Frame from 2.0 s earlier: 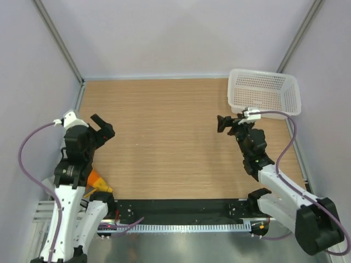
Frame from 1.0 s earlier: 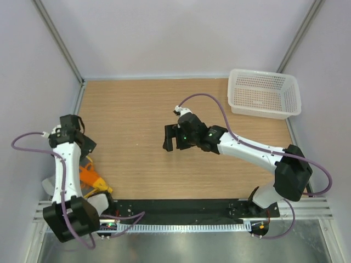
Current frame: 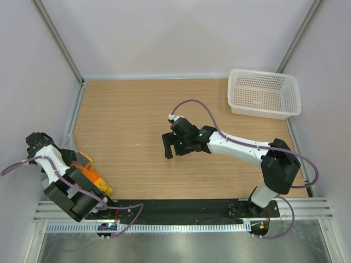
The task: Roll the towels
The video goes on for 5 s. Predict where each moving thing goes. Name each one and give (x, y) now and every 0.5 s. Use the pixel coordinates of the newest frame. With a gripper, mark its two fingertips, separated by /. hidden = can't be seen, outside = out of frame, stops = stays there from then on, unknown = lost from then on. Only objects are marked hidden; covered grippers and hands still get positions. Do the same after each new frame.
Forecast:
orange and grey patterned towel: (89, 175) (104, 143) (136, 127) (144, 127) (144, 127) (144, 127) (147, 125) (158, 123) (178, 124) (183, 119) (192, 131)
robot's left gripper: (72, 172)/(75, 161) (87, 137)/(87, 137) (126, 122)/(136, 115) (117, 143)/(133, 135) (106, 148)/(124, 142) (106, 148)/(124, 141) (106, 148)/(124, 142) (108, 147)/(126, 142) (142, 146)/(161, 147) (157, 145)/(174, 147) (178, 131)/(178, 131)
robot's right gripper: (166, 156)/(182, 151) (173, 144)/(190, 140) (192, 128)/(210, 126) (177, 143)/(185, 142) (156, 119)/(162, 120) (150, 114)/(155, 115) (152, 114)/(152, 114) (175, 93)/(175, 93) (178, 101)/(178, 101) (185, 93)/(185, 93) (193, 96)/(193, 96)

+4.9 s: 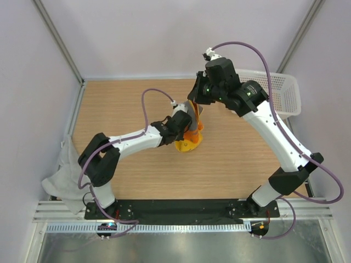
orange and grey patterned towel: (190, 129) (199, 136) (210, 142) (215, 141) (216, 141) (208, 141) (198, 142) (189, 143) (189, 143) (191, 144) (193, 144)
robot's left gripper: (178, 133)/(178, 133) (163, 129)/(175, 133) (170, 152)/(182, 154) (179, 148)/(194, 149) (186, 149)/(199, 147) (185, 152)/(197, 147) (187, 150)/(187, 150) (146, 142)/(160, 137) (151, 162)/(165, 159) (165, 163)/(177, 161) (167, 160)/(168, 160)
robot's right gripper: (190, 96)/(190, 96) (220, 101)/(220, 101) (237, 133)/(237, 133) (235, 134)/(235, 134) (234, 135)/(234, 135) (233, 136)/(233, 136) (232, 136)/(232, 136) (208, 146)/(222, 145) (207, 141)/(224, 139) (210, 144)/(227, 141) (212, 145)/(228, 142)

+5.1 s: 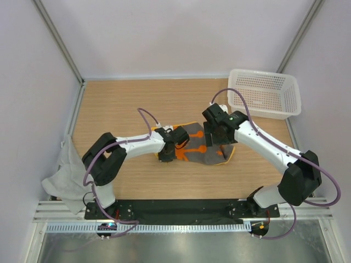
orange and grey patterned towel: (193, 144) (180, 152) (168, 161) (167, 161) (172, 159) (174, 159) (178, 131) (181, 152) stops
robot's left gripper: (166, 160)/(166, 160) (139, 166)/(140, 166) (125, 174)/(128, 174) (123, 177)/(132, 175) (131, 188)/(141, 185) (144, 184)/(144, 184) (142, 128)/(143, 128) (124, 167)/(135, 164) (124, 177)/(136, 172) (125, 180)/(136, 173) (128, 178)/(132, 175)
robot's right gripper: (212, 144)/(229, 142) (209, 137)/(225, 136) (200, 146)/(213, 147) (201, 154)/(202, 154) (205, 144)/(205, 144) (208, 146)/(208, 146) (216, 110)/(216, 110) (220, 157)/(236, 159) (219, 153)/(237, 157) (217, 152)/(233, 157) (217, 154)/(233, 158)

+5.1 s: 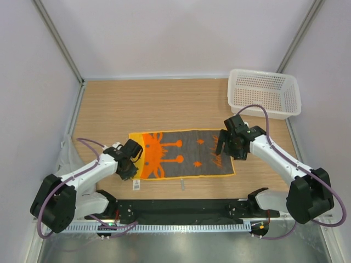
orange and grey patterned towel: (181, 154) (181, 154) (181, 154) (181, 154) (180, 154) (179, 150) (178, 147) (177, 144) (176, 142) stops
robot's left gripper: (130, 177)/(131, 175) (131, 175)/(132, 174) (131, 173)/(131, 173) (131, 172)/(131, 172) (128, 169)/(128, 169) (128, 157)/(128, 157) (126, 146)/(126, 146) (128, 139)/(128, 139) (128, 136)/(128, 135) (125, 137)/(132, 133) (113, 133)/(127, 123)
robot's right gripper: (218, 154)/(234, 158) (226, 163)/(237, 169) (231, 170)/(237, 175) (233, 172)/(233, 172) (235, 169)/(235, 169) (231, 153)/(231, 153) (227, 143)/(227, 143) (225, 134)/(225, 134) (224, 133)/(224, 133) (218, 128)/(227, 133) (219, 118)/(234, 125)

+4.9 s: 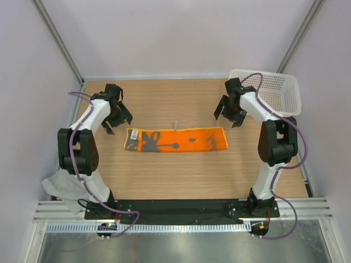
orange and grey patterned towel: (176, 140) (176, 140) (176, 140) (174, 141) (173, 141) (174, 142) (174, 142) (182, 143) (190, 145) (195, 145) (195, 145)
robot's left gripper: (115, 133)/(129, 124) (122, 149)/(134, 141) (131, 144)/(140, 137) (125, 152)/(134, 145) (124, 152)/(134, 146) (124, 152)/(134, 146) (124, 152)/(134, 146) (122, 153)/(131, 147) (130, 150)/(142, 143) (136, 168)/(149, 162) (142, 162)/(149, 158)
robot's right gripper: (218, 119)/(233, 126) (221, 138)/(222, 138) (221, 152)/(221, 152) (221, 154)/(221, 154) (187, 142)/(187, 142) (153, 150)/(153, 150) (164, 152)/(164, 152) (187, 154)/(187, 154) (188, 153)/(191, 155) (188, 136)/(194, 139) (191, 140)/(198, 143)

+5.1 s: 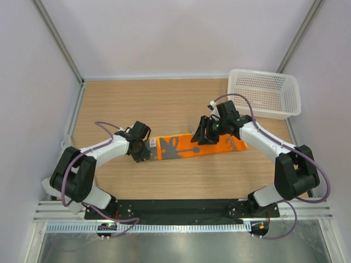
orange and grey patterned towel: (195, 145) (185, 145) (176, 146) (175, 146) (175, 146) (175, 146) (171, 147) (161, 148) (155, 148) (151, 149) (149, 150)
robot's left gripper: (144, 160)/(147, 158) (130, 153)/(132, 152) (124, 157)/(125, 157) (125, 157)/(126, 157) (125, 158)/(126, 158) (124, 159)/(126, 157) (123, 149)/(133, 143) (115, 146)/(128, 140) (102, 150)/(119, 143) stops
robot's right gripper: (192, 141)/(198, 143) (197, 155)/(203, 157) (201, 158)/(206, 161) (221, 152)/(233, 158) (224, 153)/(234, 158) (228, 153)/(228, 153) (219, 140)/(219, 140) (174, 134)/(174, 134) (147, 138)/(147, 138) (135, 143)/(135, 143) (129, 153)/(139, 150)

